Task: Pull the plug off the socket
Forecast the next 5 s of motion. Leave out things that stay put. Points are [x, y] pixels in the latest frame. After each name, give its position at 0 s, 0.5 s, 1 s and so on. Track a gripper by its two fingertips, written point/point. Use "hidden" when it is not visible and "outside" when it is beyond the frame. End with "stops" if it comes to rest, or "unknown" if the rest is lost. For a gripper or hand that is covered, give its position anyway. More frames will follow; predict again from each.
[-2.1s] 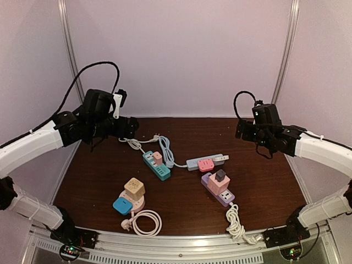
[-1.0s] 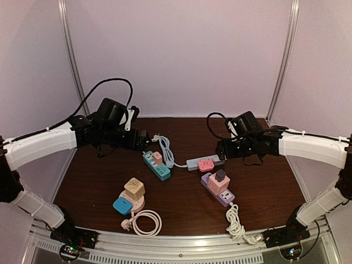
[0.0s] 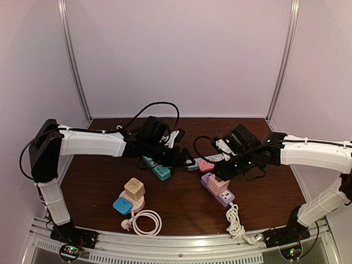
small dark grey plug: [221, 175] [221, 175] [221, 175] [221, 175] [221, 175] [221, 175] [221, 175] [221, 175] hidden hidden [250, 137]
robot's left gripper: [182, 164]/[195, 163] [201, 173]/[210, 172] [206, 175]/[215, 174] [207, 177]/[214, 177] [208, 178]/[214, 177] [208, 178]/[214, 177] [209, 178]/[214, 178] [209, 179]/[213, 178] [209, 179]/[214, 179] [211, 174]/[218, 174] [207, 160]/[214, 161]
robot's right gripper: [215, 174]/[223, 170] [215, 174]/[223, 170] [216, 176]/[225, 171] [218, 176]/[224, 171] [218, 176]/[223, 172] [218, 176]/[222, 173] [218, 176]/[223, 172] [218, 175]/[223, 172] [220, 164]/[226, 161] [236, 146]/[242, 145] [250, 132]/[254, 134]

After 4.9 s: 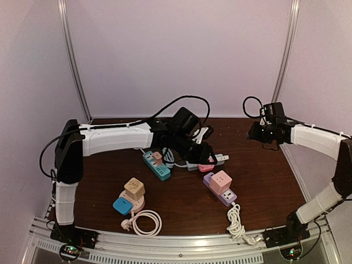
small dark grey plug: [250, 135] [249, 146] [250, 147] [250, 147] hidden hidden hidden [250, 147] stops
robot's left gripper: [209, 162]/[216, 163] [195, 162]/[203, 163] [195, 162]/[203, 164] [194, 164]/[203, 165] [194, 162]/[202, 163] [196, 163]/[204, 163] [195, 166]/[203, 167] [202, 173]/[206, 173] [206, 179]/[206, 179] stops
robot's right gripper: [249, 132]/[254, 134] [249, 141]/[253, 144] [251, 141]/[256, 146] [253, 139]/[261, 147] [237, 140]/[251, 145] [223, 160]/[239, 158] [216, 184]/[231, 175] [215, 188]/[226, 181] [212, 188]/[223, 181] stops

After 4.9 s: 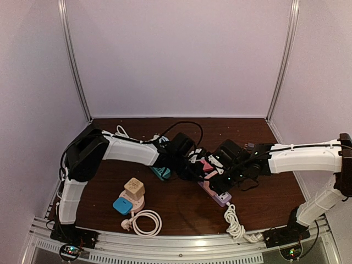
pink cube adapter: [215, 183] [215, 182] [215, 183] [215, 179] [213, 174] [210, 164] [207, 163] [207, 163] [208, 164] [213, 159] [221, 152]
purple power strip: [215, 190] [215, 189] [215, 188] [214, 186] [213, 181] [209, 171] [206, 170] [205, 170] [206, 171] [200, 180] [199, 187]
robot's left gripper: [205, 181]/[205, 181] [205, 181]/[205, 181] [204, 181]/[204, 181] [199, 185]/[199, 185] [191, 175]/[194, 174] [191, 167]/[199, 161] [193, 163]/[198, 157] [194, 160]/[197, 155] [195, 159]/[199, 156] [197, 162]/[200, 159] [190, 172]/[194, 169]
robot's right gripper: [211, 187]/[222, 179] [210, 188]/[221, 180] [211, 189]/[222, 180] [214, 185]/[225, 177] [212, 180]/[223, 173] [207, 168]/[219, 163] [204, 166]/[216, 162] [204, 166]/[217, 162] [205, 167]/[218, 163] [210, 167]/[222, 164] [215, 158]/[229, 156]

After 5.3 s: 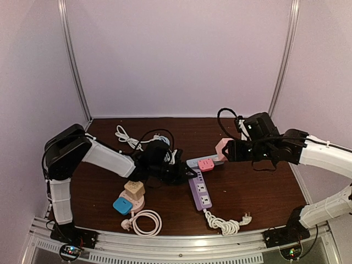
pink cube adapter: [226, 149] [236, 151] [243, 151] [248, 152] [249, 159] [251, 163] [254, 166] stops
purple power strip: [200, 190] [196, 195] [193, 197] stops
robot's left gripper: [192, 179]/[196, 176] [186, 183]/[193, 180] [177, 185]/[189, 184] [172, 179]/[186, 180] [175, 170]/[189, 171] [178, 160]/[193, 161] [174, 158]/[189, 159] [169, 163]/[183, 163] [167, 168]/[180, 169] [169, 166]/[183, 166] [170, 165]/[184, 165]
robot's right gripper: [223, 151]/[236, 151] [234, 152]/[246, 154] [240, 151]/[252, 154] [246, 151]/[256, 156] [246, 157]/[253, 163] [247, 159]/[256, 168] [252, 161]/[264, 170] [227, 152]/[243, 155] [217, 156]/[234, 154] [215, 155]/[230, 152] [218, 148]/[232, 146]

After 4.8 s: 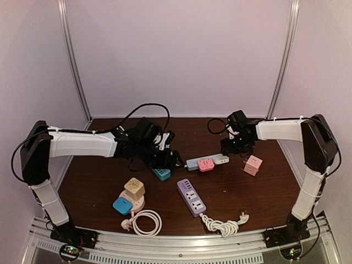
light blue power strip: [205, 162] [205, 162] [206, 166] [206, 170] [206, 170] [206, 170] [205, 170] [202, 168] [199, 172] stops
flat bright pink adapter: [206, 164] [206, 164] [205, 169] [205, 173] [204, 173] [204, 173] [204, 173] [199, 169] [192, 171] stops
flat white adapter: [221, 160] [221, 160] [222, 166] [222, 173] hidden hidden hidden hidden hidden hidden hidden
robot's left gripper: [170, 165]/[184, 165] [170, 165]/[184, 165] [170, 165]/[184, 165] [171, 166]/[184, 166] [171, 168]/[184, 168] [168, 171]/[181, 171] [166, 169]/[180, 169] [166, 169]/[180, 169] [176, 169]/[186, 167] [192, 165]/[195, 163] [194, 168]/[195, 167]
robot's right gripper: [221, 152]/[235, 150] [217, 153]/[229, 151] [220, 162]/[232, 160] [218, 167]/[230, 165] [214, 172]/[227, 162] [216, 186]/[225, 173] [219, 181]/[225, 172] [213, 174]/[216, 170] [206, 175]/[209, 173] stops

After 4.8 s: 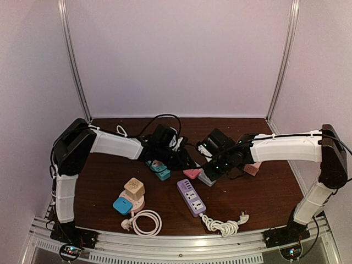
light blue power strip: [200, 171] [195, 169] stops
flat bright pink adapter: [192, 172] [186, 169] [186, 169] [185, 168] [185, 168] [184, 168] [184, 168] [184, 168] [184, 168] [184, 168] hidden
flat white adapter: hidden [203, 167] [203, 167] [201, 165] [200, 162] [205, 156] [211, 149] [214, 155] [216, 157] [216, 157] hidden
robot's left gripper: [193, 167]/[195, 166] [195, 167]/[196, 167] [195, 168]/[195, 168] [194, 167]/[195, 167] [193, 167]/[194, 167] [192, 161]/[194, 160] [186, 158]/[190, 157] [179, 159]/[183, 158] [177, 158]/[181, 158] [156, 155]/[161, 154] [136, 147]/[141, 145]
robot's right gripper: [206, 173]/[209, 172] [203, 169]/[206, 167] [203, 169]/[205, 167] [203, 167]/[205, 165] [200, 161]/[202, 159] [208, 154]/[211, 153] [213, 146]/[215, 147] [220, 150]/[223, 151] [221, 152]/[228, 153] [188, 155]/[203, 148] [176, 176]/[190, 161]

